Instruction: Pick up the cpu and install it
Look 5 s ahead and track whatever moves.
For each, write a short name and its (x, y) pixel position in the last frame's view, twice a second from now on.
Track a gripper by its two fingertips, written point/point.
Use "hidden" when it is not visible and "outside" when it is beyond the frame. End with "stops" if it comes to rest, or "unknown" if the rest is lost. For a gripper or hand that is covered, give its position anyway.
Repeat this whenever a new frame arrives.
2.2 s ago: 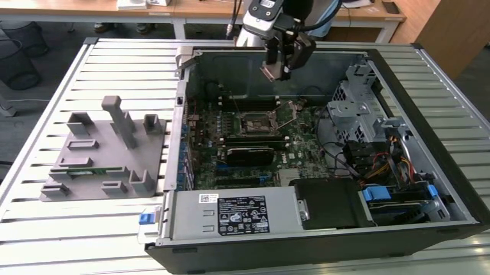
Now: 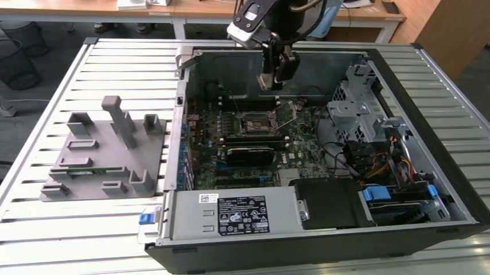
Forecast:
square silver CPU chip: (269, 81) (269, 82) (269, 83) (267, 84) (265, 86) (263, 89) (262, 92) (261, 95) (260, 96) (259, 98) (259, 100)
gripper: (275, 92)/(268, 77) (274, 93)/(269, 79) (273, 94)/(268, 80) (270, 95)/(266, 81) (269, 97)/(265, 83) (267, 100)/(263, 86) (266, 103)/(262, 89) (265, 106)/(262, 92) (263, 107)/(260, 93) (262, 109)/(259, 95) (262, 111)/(259, 97)

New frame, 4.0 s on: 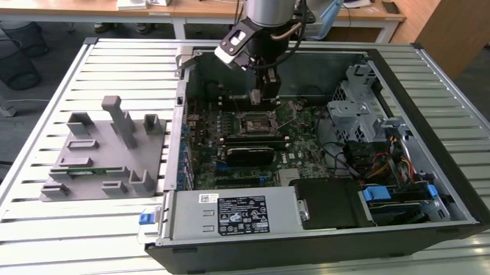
square silver CPU chip: (260, 96) (259, 98) (259, 100) (258, 102) (258, 104) (258, 106) (258, 108) (257, 109) stops
gripper: (263, 107)/(260, 93) (262, 109)/(259, 95) (262, 111)/(259, 97) (262, 113)/(258, 99) (261, 114)/(258, 101) (261, 116)/(258, 102) (261, 118)/(258, 104) (261, 120)/(257, 106) stops

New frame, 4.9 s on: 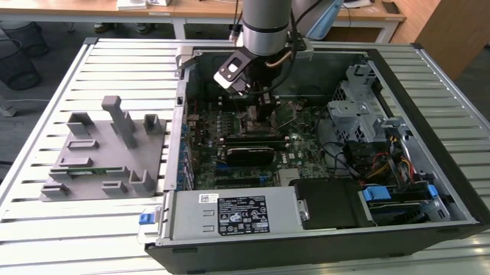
gripper: (260, 123)/(257, 109) (260, 125)/(257, 111) (260, 126)/(257, 112) (259, 127)/(256, 113) (259, 128)/(256, 114) (259, 129)/(256, 115) stops

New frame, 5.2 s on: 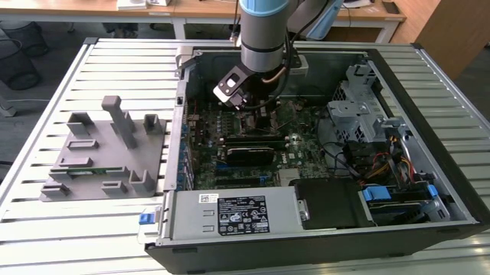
gripper: (258, 133)/(256, 119) (258, 133)/(256, 119) (258, 133)/(256, 119) (258, 134)/(255, 118) (258, 133)/(255, 118) (258, 132)/(256, 116) (258, 129)/(256, 117) (258, 124)/(257, 120) (257, 121)/(257, 120) stops

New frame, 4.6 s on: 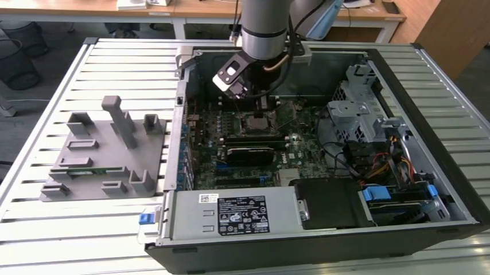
gripper: (258, 119)/(258, 119) (258, 118)/(258, 118) (258, 116)/(258, 116) (258, 114)/(258, 113) (259, 109)/(259, 109) (259, 108)/(259, 107) (259, 110)/(259, 109) (261, 110)/(261, 109) (266, 109)/(266, 108) (266, 106)/(266, 105) (271, 106)/(271, 105)

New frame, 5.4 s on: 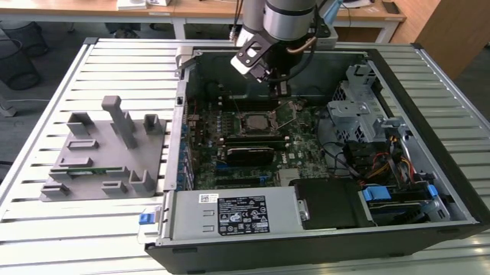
gripper: (272, 106)/(272, 105) (277, 106)/(276, 105) (279, 106)/(279, 106) (280, 106)/(280, 106) (282, 107)/(282, 106) (285, 107)/(285, 106) (287, 107)/(287, 107) (288, 108)/(288, 107) (290, 108)/(290, 107) (292, 108)/(292, 108) (294, 108)/(294, 108)

